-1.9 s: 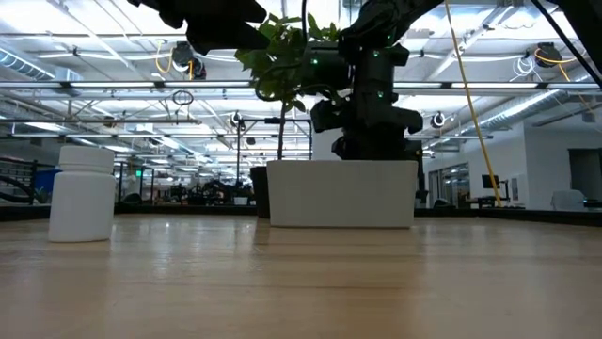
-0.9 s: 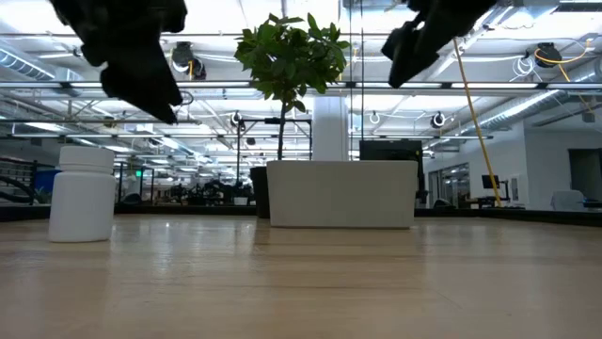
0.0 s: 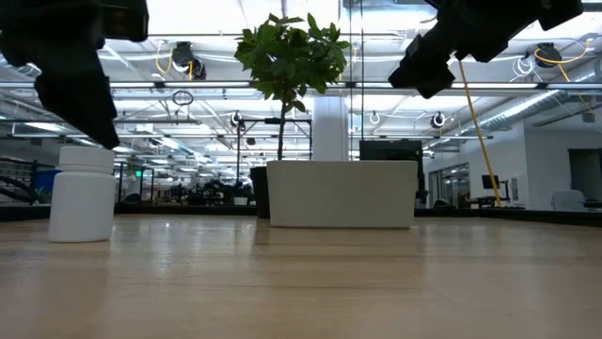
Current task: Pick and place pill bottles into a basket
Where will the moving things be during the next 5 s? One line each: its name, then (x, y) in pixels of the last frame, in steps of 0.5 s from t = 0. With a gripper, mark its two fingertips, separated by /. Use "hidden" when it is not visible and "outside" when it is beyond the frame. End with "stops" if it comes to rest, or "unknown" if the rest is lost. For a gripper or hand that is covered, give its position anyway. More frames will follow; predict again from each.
white pill bottle: (82, 194) (81, 194) (80, 194) (151, 175) hidden hidden hidden hidden hidden hidden hidden
robot's left gripper: (120, 147)/(114, 121) (101, 182)/(97, 168) (107, 202)/(103, 196) (176, 175)/(174, 168) (268, 117)/(271, 109) (302, 112)/(307, 106) (318, 175)/(323, 173) (318, 189)/(323, 189) (317, 188)/(326, 187) (295, 138)/(298, 130) (156, 90)/(118, 50)
robot's right gripper: (417, 41)/(390, 78) (409, 42)/(384, 76) (404, 42)/(381, 75) (404, 41)/(380, 74) (395, 41)/(374, 70) (387, 25)/(366, 55) (392, 36)/(370, 65) stops

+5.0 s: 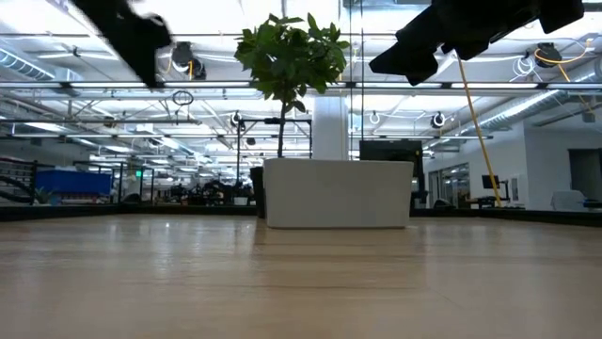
white pill bottle: hidden hidden hidden hidden hidden hidden (129, 162) (199, 138) (282, 111) (327, 123) (324, 149)
robot's left gripper: (156, 90)/(118, 50) outside outside outside outside outside (115, 173)/(91, 175) (247, 106)/(243, 99) (306, 91)/(308, 83) (336, 125)/(339, 121) (330, 152)/(333, 148)
robot's right gripper: (393, 35)/(370, 64) (398, 23)/(373, 56) (398, 25)/(373, 56) (397, 25)/(372, 56) (397, 25)/(372, 56) (395, 21)/(370, 52) (395, 21)/(370, 52) (395, 21)/(370, 51) (397, 24)/(371, 54) (399, 28)/(373, 57) (401, 30)/(375, 60)

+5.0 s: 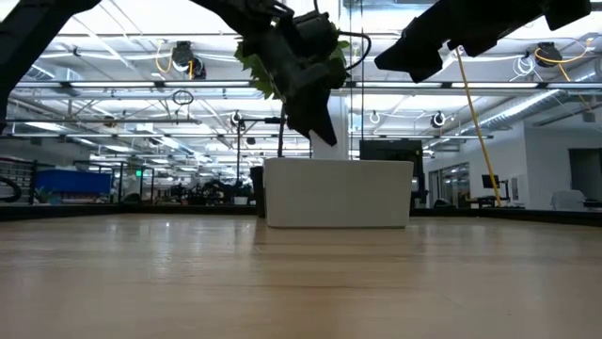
white pill bottle: (324, 149) (321, 168) hidden hidden hidden hidden hidden hidden hidden hidden hidden
robot's left gripper: (330, 152)/(333, 148) (329, 172)/(333, 167) (328, 191)/(332, 189) (330, 184)/(335, 182) (321, 103)/(318, 88) (278, 22)/(276, 20) (192, 27)/(188, 23) (136, 45)/(136, 45) (120, 73)/(119, 72) (129, 85)/(129, 85) (136, 83)/(131, 80)
robot's right gripper: (401, 30)/(375, 60) (401, 29)/(375, 59) (403, 34)/(377, 63) (403, 33)/(377, 63) (404, 32)/(379, 65) (423, 27)/(421, 29) (470, 35)/(470, 35) (510, 14)/(510, 14) (507, 55)/(507, 55) (496, 61)/(496, 61) (496, 62)/(496, 62)

